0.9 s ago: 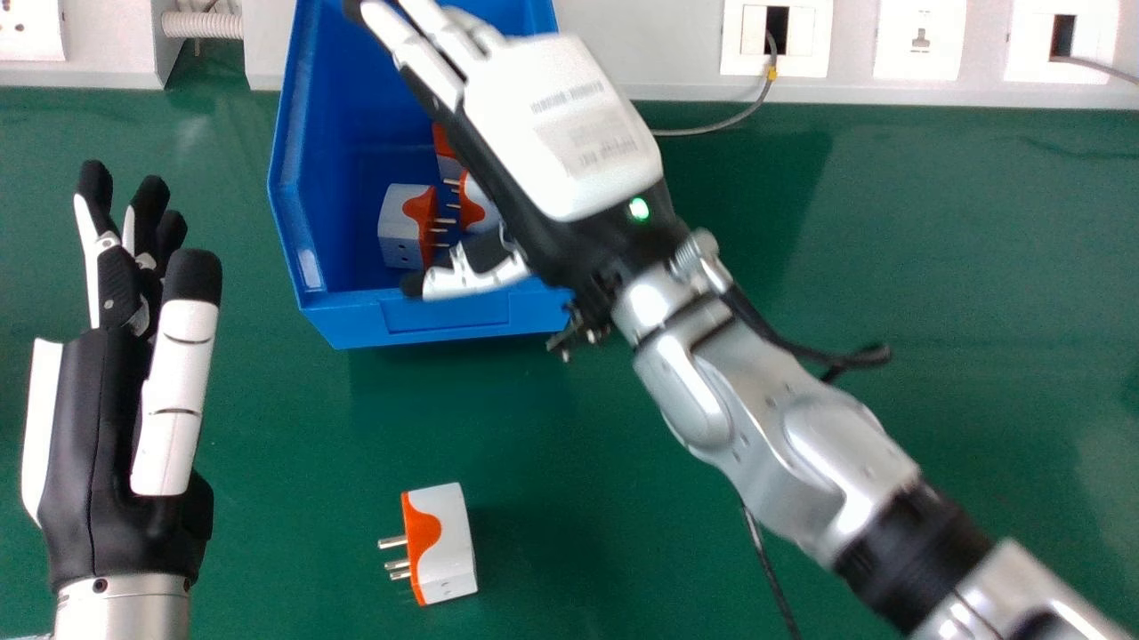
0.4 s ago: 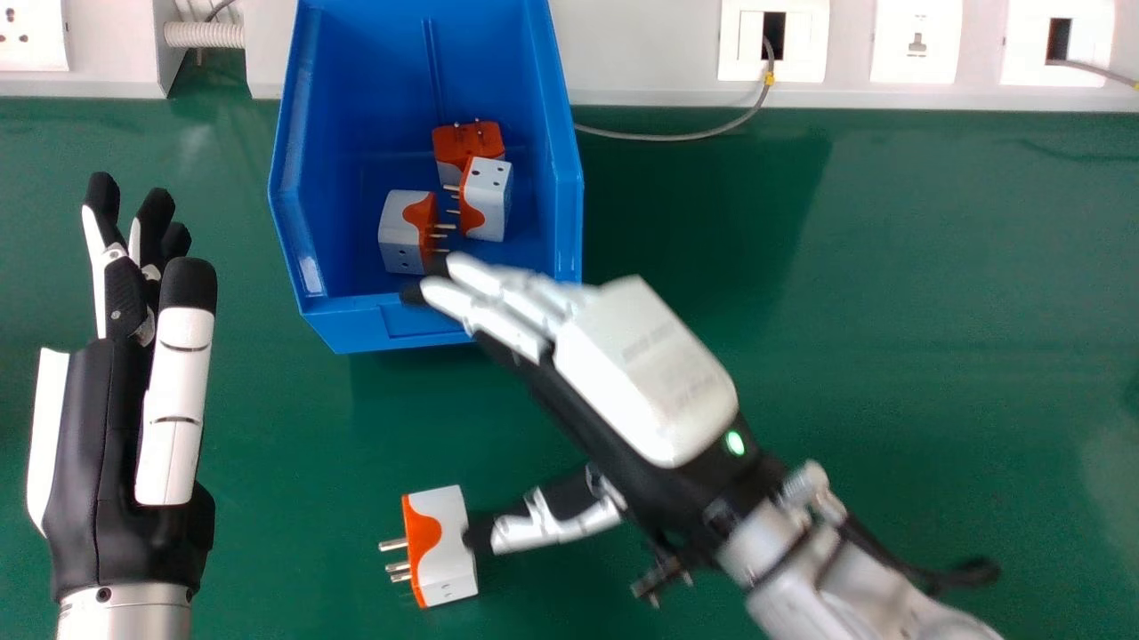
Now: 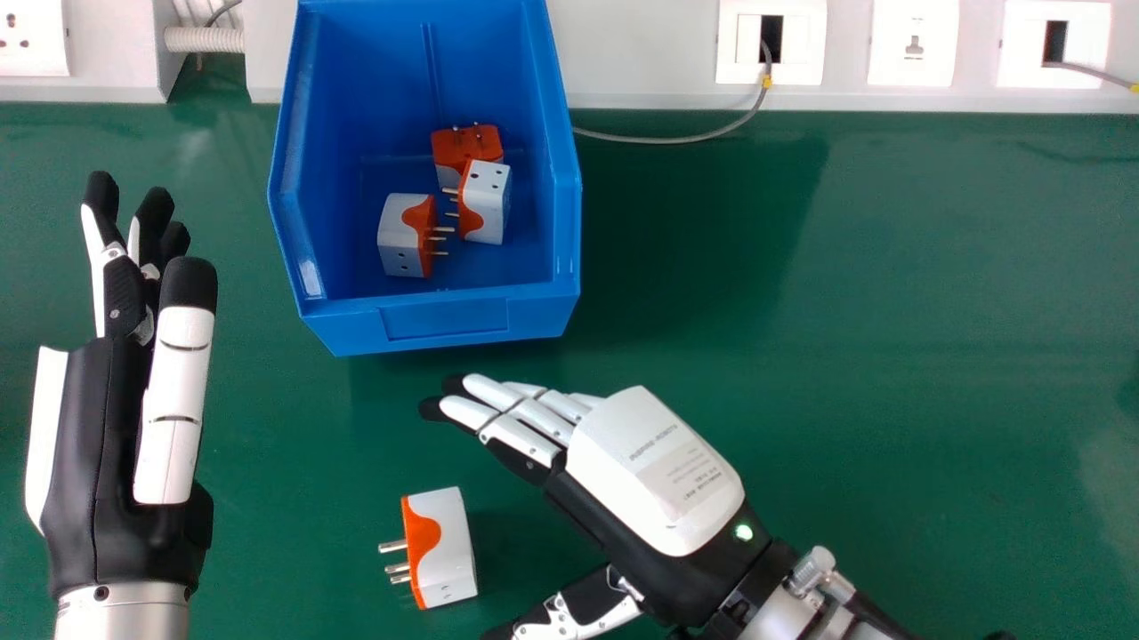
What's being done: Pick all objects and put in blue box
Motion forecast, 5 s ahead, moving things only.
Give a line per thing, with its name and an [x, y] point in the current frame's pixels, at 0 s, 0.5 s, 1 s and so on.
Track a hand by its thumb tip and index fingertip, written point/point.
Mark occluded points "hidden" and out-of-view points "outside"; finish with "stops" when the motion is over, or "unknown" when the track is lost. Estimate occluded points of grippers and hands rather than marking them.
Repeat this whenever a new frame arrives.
white and orange plug adapter: [434, 546] [434, 546] [434, 546] [431, 548] [428, 550] [425, 551] [424, 551] [424, 544] [426, 525] [428, 507] [415, 433]
left robot hand: [190, 268]/[103, 180] [192, 263]/[103, 176] [185, 261]/[94, 174] [184, 259]/[94, 173] [184, 257]/[95, 172] [186, 255]/[96, 167] [186, 252]/[96, 165] stops
right robot hand: [488, 638]/[427, 409] [438, 638]/[376, 441] [448, 638]/[379, 469] [445, 638]/[373, 461] [440, 638]/[367, 456] [430, 638]/[362, 458] [420, 638]/[361, 479] [412, 633]/[362, 500] [406, 614]/[361, 484] [399, 596]/[359, 468] [380, 522]/[345, 396]

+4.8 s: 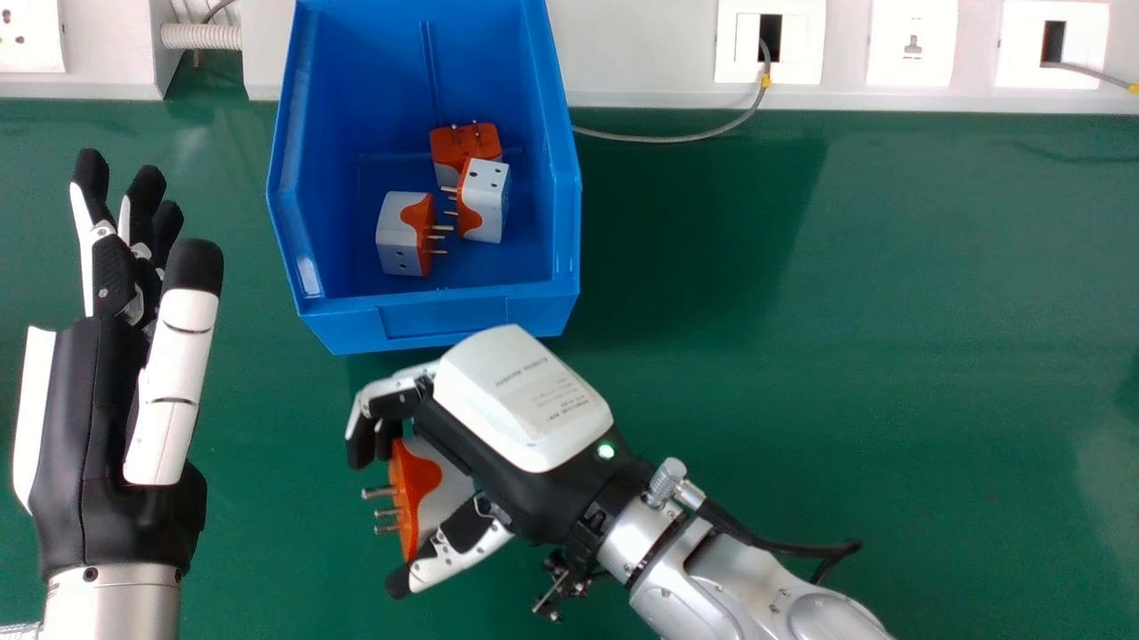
white and orange plug adapter: [429, 496] [394, 338] [359, 181] [416, 145] [440, 153] [453, 170] [477, 213] [488, 233] hidden hidden [488, 240]
white and orange plug adapter: [408, 233] [408, 230] [408, 228] [408, 228] [408, 228] [408, 228] [394, 185] [388, 164] [392, 165] [390, 171] [388, 176]
left robot hand: [196, 249]/[91, 156] [189, 257]/[88, 166] [183, 265]/[86, 176] [180, 274]/[83, 185] [185, 281]/[79, 191] [194, 281]/[84, 186] [205, 276]/[94, 179] [215, 277]/[101, 178] [206, 284]/[98, 190] [217, 280]/[118, 191] [219, 281]/[126, 199]
right robot hand: [395, 585]/[358, 459] [358, 426]/[327, 301] [321, 268]/[296, 144] [383, 221]/[366, 108] [408, 223]/[390, 108] [419, 242]/[404, 128] [381, 232]/[385, 62] [361, 219]/[370, 18] [333, 231]/[356, 28] [502, 318]/[547, 136] [674, 374]/[735, 224]

